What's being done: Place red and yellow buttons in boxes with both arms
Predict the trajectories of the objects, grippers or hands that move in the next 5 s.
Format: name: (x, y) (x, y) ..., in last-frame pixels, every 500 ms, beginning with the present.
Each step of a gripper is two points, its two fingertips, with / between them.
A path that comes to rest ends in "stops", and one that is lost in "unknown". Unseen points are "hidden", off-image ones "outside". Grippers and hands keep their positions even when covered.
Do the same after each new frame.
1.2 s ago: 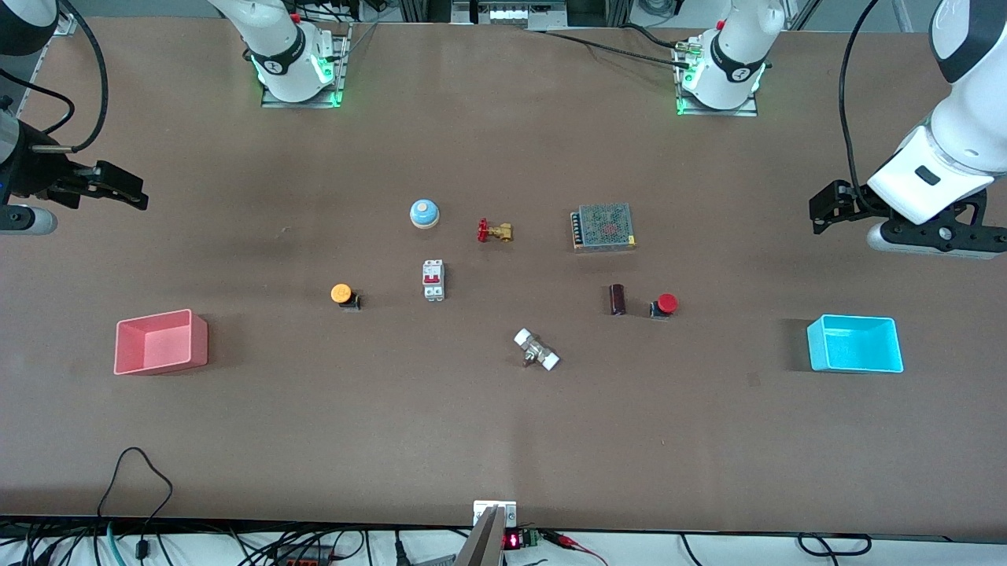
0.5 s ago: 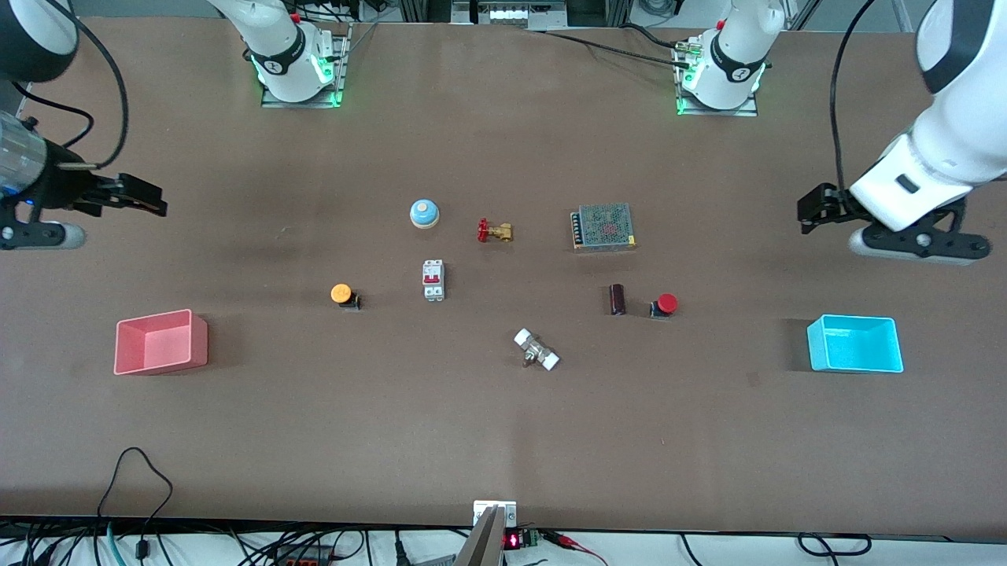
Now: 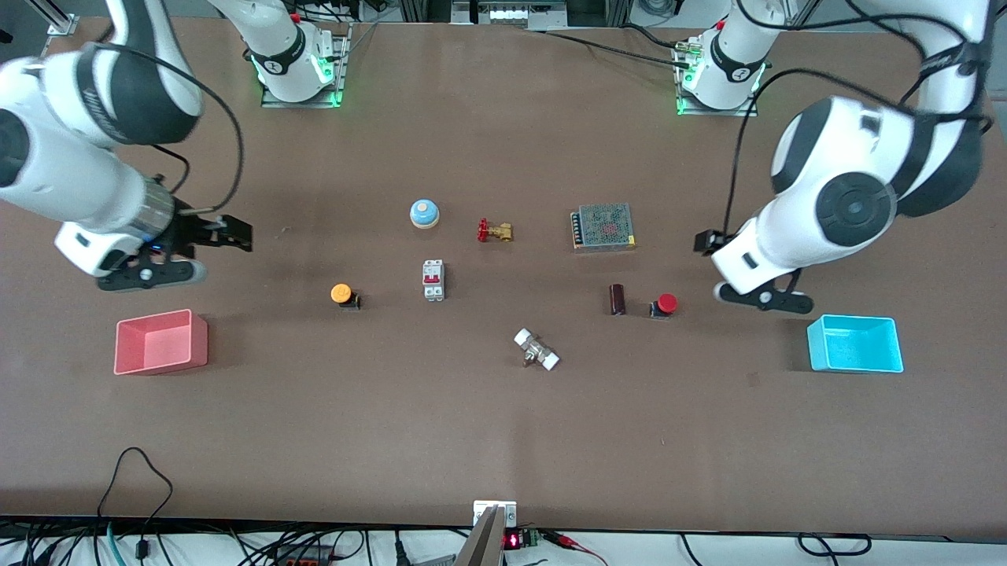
yellow push button: (345, 296) (345, 296) (345, 296) (345, 296) (345, 296) (345, 296) (307, 300) (241, 307) (196, 314) (166, 321) (137, 329)
red push button: (662, 305) hidden hidden hidden hidden hidden hidden hidden hidden hidden (858, 343)
robot's left gripper: (707, 250)/(760, 258) (661, 299)/(707, 301) (638, 301)/(679, 302) (640, 302)/(667, 303) (656, 298)/(675, 298) (726, 298)/(748, 298) (838, 324)/(861, 326) (848, 333)/(869, 335) (839, 335)/(859, 337) (837, 335)/(879, 341) (857, 313)/(913, 325)
robot's right gripper: (193, 253)/(246, 246) (273, 272)/(319, 267) (308, 293)/(350, 287) (325, 298)/(365, 292) (332, 298)/(370, 292) (340, 300)/(359, 297) (336, 306)/(354, 302) (259, 316)/(280, 311) (148, 318)/(172, 311) (153, 330)/(175, 323) (133, 333)/(155, 327)

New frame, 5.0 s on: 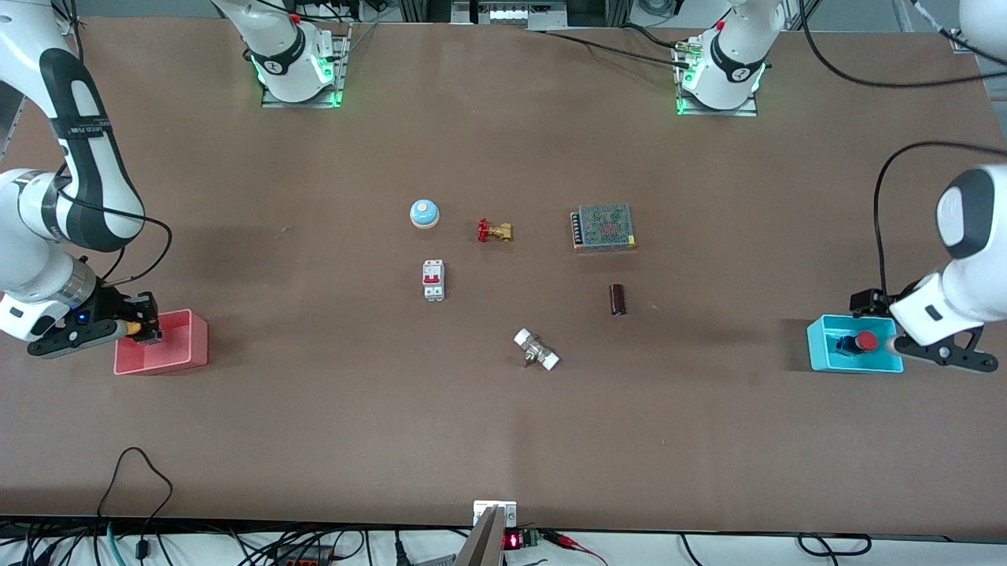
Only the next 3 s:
yellow push button: (137, 329) (147, 334) (156, 338) stops
robot's left gripper: (857, 313)/(913, 325) (839, 263)/(904, 274) (824, 250)/(885, 254) (839, 230)/(899, 231) (824, 230)/(884, 233) (823, 230)/(883, 233) (815, 229)/(876, 233)
robot's right gripper: (133, 333)/(155, 327) (143, 339)/(164, 333) (153, 343)/(174, 337) (150, 345)/(177, 337) (133, 347)/(177, 334) (108, 303)/(161, 289) (106, 216)/(169, 211)

